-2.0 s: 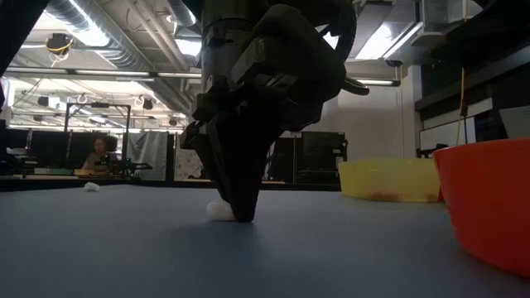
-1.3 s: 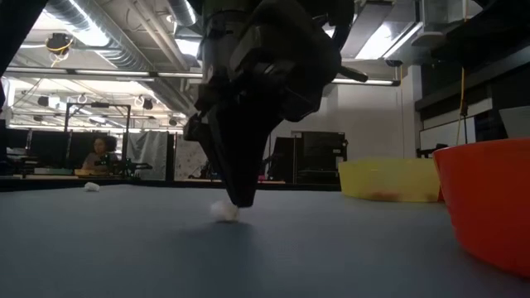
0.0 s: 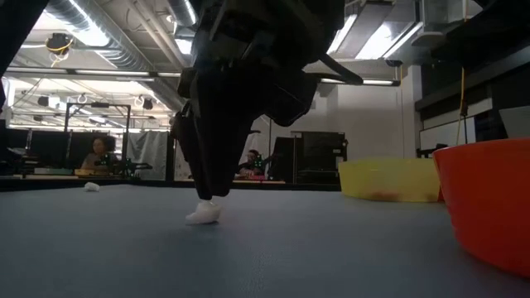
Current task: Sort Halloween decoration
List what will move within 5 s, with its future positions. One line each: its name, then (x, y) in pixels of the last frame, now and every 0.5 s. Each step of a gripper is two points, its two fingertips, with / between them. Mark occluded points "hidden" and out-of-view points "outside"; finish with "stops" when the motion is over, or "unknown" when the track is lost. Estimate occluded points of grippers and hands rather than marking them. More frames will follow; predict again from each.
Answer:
small white figurine: (205, 213) (205, 213) (207, 212) (206, 213) (203, 214) (202, 214) (203, 214) (205, 215) (210, 216) (215, 216) (216, 216)
robot's left gripper: (204, 200)/(216, 192) (207, 209)/(219, 208) (213, 222)/(225, 223) (211, 223)/(217, 224) (211, 223)/(213, 224) (212, 212)/(221, 204) (196, 195)/(188, 186) (196, 200)/(181, 203) (202, 201)/(181, 204) (206, 214)/(190, 218) (225, 216)/(214, 222)

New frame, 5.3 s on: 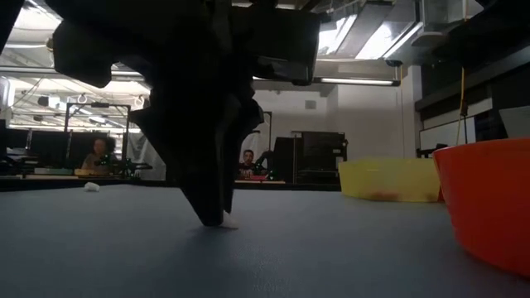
small white figurine: (216, 216) (217, 216) (216, 216) (216, 215) (216, 216) (230, 217) (250, 218) hidden hidden hidden hidden
robot's left gripper: (225, 217)/(215, 222) (222, 218)/(215, 222) (225, 217)/(213, 224) (209, 218)/(196, 226) (212, 219)/(201, 225) (211, 220)/(204, 224) (258, 214)/(255, 216) (335, 188)/(339, 187) (463, 87)/(474, 78) outside outside

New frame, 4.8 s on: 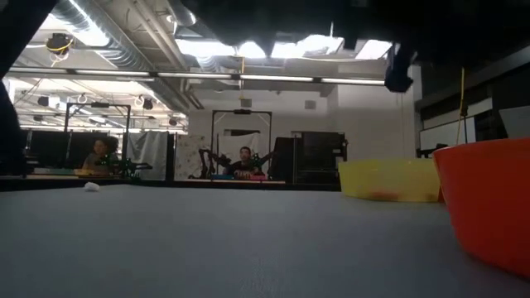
small white figurine: (92, 187) (92, 187) (92, 187) (92, 187) (92, 187) (92, 187) (92, 187) (92, 187) (93, 187) (94, 188) (106, 187)
robot's left gripper: outside outside outside outside (289, 35)/(295, 24) (190, 107)/(195, 102) (125, 140)/(131, 139) (87, 163)/(94, 167) (91, 176)/(104, 180) (86, 191)/(104, 192) (111, 189)/(126, 189)
robot's right gripper: (450, 39)/(433, 56) (451, 39)/(434, 55) (451, 38)/(434, 55) (474, 6)/(452, 27) (446, 43)/(428, 59) (443, 58)/(424, 72) (439, 60)/(420, 73) (439, 65)/(420, 78) stops

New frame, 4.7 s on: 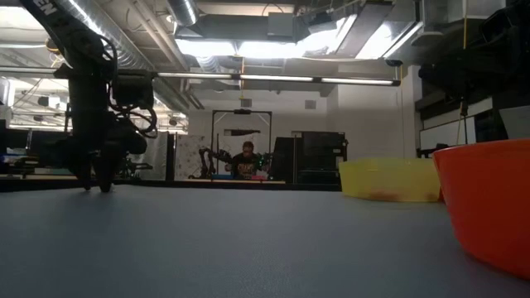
small white figurine: (94, 188) (113, 187) (113, 187) (113, 187) (112, 187) (113, 186) (114, 186) (117, 187) (132, 189) (142, 190) (142, 190)
robot's left gripper: (90, 191)/(107, 193) (116, 187)/(132, 187) (108, 191)/(124, 191) (106, 195)/(119, 195) (107, 196)/(118, 196) (107, 196)/(114, 196) (109, 197)/(113, 197) (118, 192)/(120, 192) (160, 169)/(160, 169) (162, 169)/(166, 166) (148, 176)/(160, 171)

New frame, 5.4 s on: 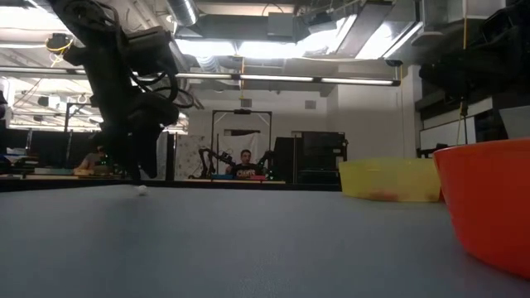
small white figurine: (142, 190) (142, 190) (142, 190) (142, 190) (143, 190) (147, 190) (152, 190) (186, 173) hidden hidden hidden
robot's left gripper: (141, 180)/(154, 177) (142, 179)/(153, 177) (137, 198)/(149, 199) (138, 198)/(147, 199) (139, 199)/(145, 199) (140, 199)/(144, 200) (148, 197)/(151, 198) (165, 192)/(169, 192) (216, 161)/(219, 158) (264, 96)/(267, 89) (410, 52)/(417, 41)

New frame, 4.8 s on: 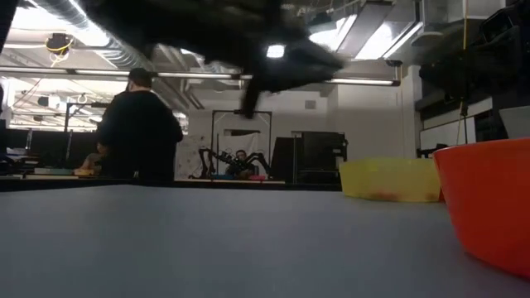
robot's left gripper: (332, 77)/(337, 69) outside outside outside outside outside (221, 17)/(221, 17) (169, 64)/(169, 64) (167, 89)/(167, 89) (162, 113)/(162, 113) (157, 81)/(157, 81)
robot's right gripper: (441, 65)/(421, 78) (441, 65)/(421, 78) (441, 65)/(421, 78) (441, 65)/(421, 78) (454, 62)/(428, 76) (453, 61)/(428, 76) (446, 63)/(424, 78) (445, 64)/(423, 78) (437, 66)/(419, 80) stops

